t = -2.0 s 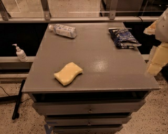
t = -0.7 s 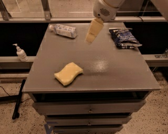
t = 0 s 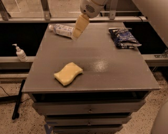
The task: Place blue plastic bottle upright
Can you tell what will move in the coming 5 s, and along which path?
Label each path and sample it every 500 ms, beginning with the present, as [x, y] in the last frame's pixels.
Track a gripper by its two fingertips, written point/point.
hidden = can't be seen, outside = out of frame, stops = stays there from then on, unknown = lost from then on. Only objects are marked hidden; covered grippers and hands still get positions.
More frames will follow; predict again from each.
robot gripper with yellow fingers: [74, 40]/[79, 26] [65, 37]/[71, 24] [52, 33]/[58, 23] [49, 31]/[55, 22] [50, 33]/[56, 23] [52, 35]/[58, 25] [54, 37]/[59, 26] [53, 38]/[59, 27] [52, 40]/[57, 27] [54, 39]/[57, 29] [56, 35]/[59, 26]

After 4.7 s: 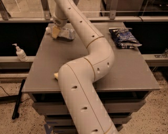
clear plastic bottle with blue label: [62, 33] [65, 28] [68, 24] [77, 18] [87, 12] [93, 9] [95, 12] [94, 16] [93, 19] [105, 23] [115, 27]
robot gripper with yellow fingers: [54, 38]/[57, 30] [57, 33]/[60, 24] [60, 27]/[63, 19] [67, 19]/[71, 12] [75, 11]/[79, 5] [80, 6]/[84, 1] [81, 5]/[85, 1] [81, 11]/[85, 6] [81, 14]/[86, 9] [95, 19]/[100, 14] [106, 24]/[115, 18]

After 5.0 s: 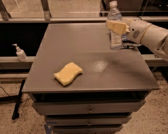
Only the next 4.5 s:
clear plastic bottle with blue label: [115, 27] [122, 34] [126, 38] [128, 41] [131, 44] [133, 47] [134, 48] [135, 49] stops
robot gripper with yellow fingers: [106, 24]/[115, 18] [114, 31]/[124, 26] [118, 36]/[129, 31] [121, 39]/[132, 34] [124, 43]/[135, 37] [126, 46]/[138, 40] [128, 48]/[139, 42] [129, 49]/[141, 43] [130, 49]/[141, 43] [129, 55]/[144, 38]

